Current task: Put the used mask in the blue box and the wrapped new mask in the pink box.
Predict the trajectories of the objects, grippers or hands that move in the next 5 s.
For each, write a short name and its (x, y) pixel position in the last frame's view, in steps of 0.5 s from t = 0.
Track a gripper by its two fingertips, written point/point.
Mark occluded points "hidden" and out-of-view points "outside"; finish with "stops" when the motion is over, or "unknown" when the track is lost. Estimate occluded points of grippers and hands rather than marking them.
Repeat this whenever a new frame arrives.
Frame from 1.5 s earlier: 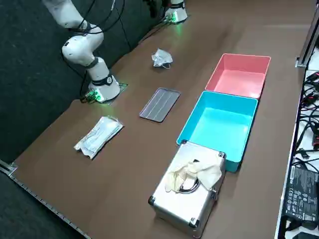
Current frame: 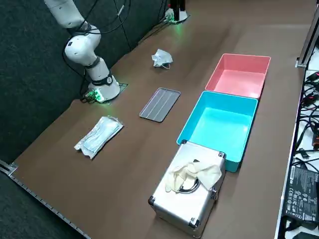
crumpled used mask: (162, 58) (162, 58) (162, 58) (162, 58) (162, 58) (162, 58) (162, 58) (164, 58) (171, 57) (179, 55) (187, 54)
black robot gripper: (176, 21)/(182, 11) (179, 27)/(186, 19) (182, 34)/(189, 27) (180, 39)/(187, 34) (177, 45)/(184, 40) (173, 50)/(180, 47) (170, 55)/(176, 52) (169, 57)/(173, 55) (175, 53)/(179, 52) (182, 50)/(185, 48) (189, 46)/(191, 45)

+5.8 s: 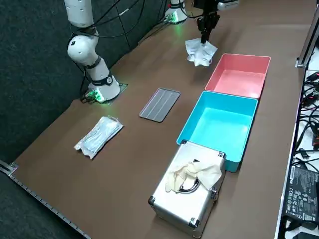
crumpled used mask: (201, 52) (209, 70) (217, 88) (226, 106) (224, 112) (223, 116) stops
black robot gripper: (203, 43)/(206, 42) (211, 61)/(213, 59) (219, 79)/(221, 77) (227, 96)/(228, 94) (224, 105)/(226, 103) (212, 106)/(216, 102) (184, 90)/(193, 83) (157, 87)/(168, 77) (130, 96)/(141, 85) (117, 106)/(118, 100) (108, 113)/(105, 109)

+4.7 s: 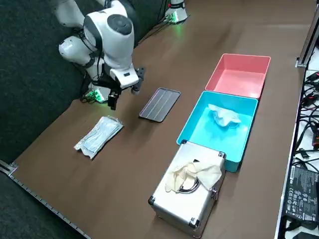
black robot gripper: (113, 110)/(110, 106) (106, 114)/(102, 111) (99, 119)/(95, 116) (95, 123)/(91, 121) (92, 127)/(89, 125) (90, 131)/(87, 128) (89, 134)/(85, 131) (87, 137)/(83, 134) (89, 138)/(85, 135) (91, 139)/(88, 136) (92, 140)/(89, 137)

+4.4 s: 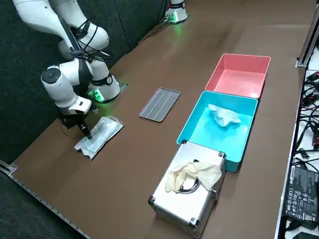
plastic-wrapped new mask: (99, 136) (99, 136) (99, 135) (99, 135) (100, 137) (111, 125) (121, 113) (150, 91) (187, 63) (214, 52) (226, 52)
black robot gripper: (91, 139)/(88, 136) (92, 140)/(89, 137) (93, 140)/(91, 138) (94, 141)/(92, 139) (94, 141)/(92, 139) (104, 129)/(102, 126) (113, 116)/(111, 114) (141, 94)/(140, 91) (177, 66)/(178, 64) (203, 55)/(205, 53) (216, 56)/(218, 54)

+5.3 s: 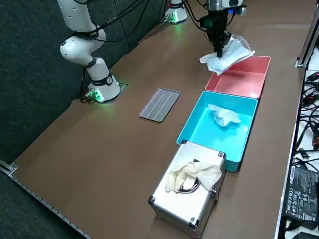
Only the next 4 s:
plastic-wrapped new mask: (228, 54) (230, 64) (231, 74) (233, 82) stops
black robot gripper: (219, 57)/(221, 55) (224, 64)/(223, 62) (229, 70)/(226, 68) (231, 74)/(227, 72) (221, 64)/(219, 62) (211, 54)/(212, 52) (200, 44)/(203, 41) (185, 37)/(190, 31) (169, 30)/(177, 20)

